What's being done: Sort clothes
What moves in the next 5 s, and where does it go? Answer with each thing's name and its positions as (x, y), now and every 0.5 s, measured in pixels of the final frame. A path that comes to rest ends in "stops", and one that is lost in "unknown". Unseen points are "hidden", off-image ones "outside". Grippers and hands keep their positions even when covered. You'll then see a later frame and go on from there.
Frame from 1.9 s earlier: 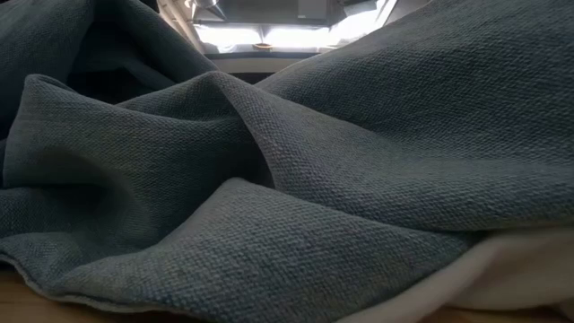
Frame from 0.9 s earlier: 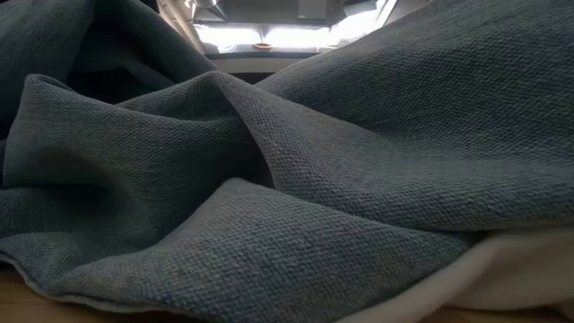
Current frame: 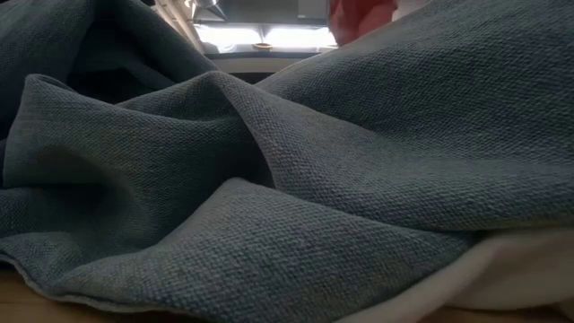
red garment: (361, 20) (341, 24) (311, 31) (337, 30) hidden hidden hidden hidden hidden hidden hidden

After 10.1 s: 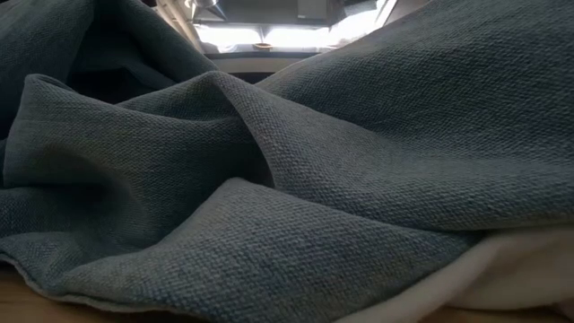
black garment: hidden hidden hidden hidden hidden (328, 36) (334, 32) (339, 30) (340, 36) (337, 45) (338, 47)

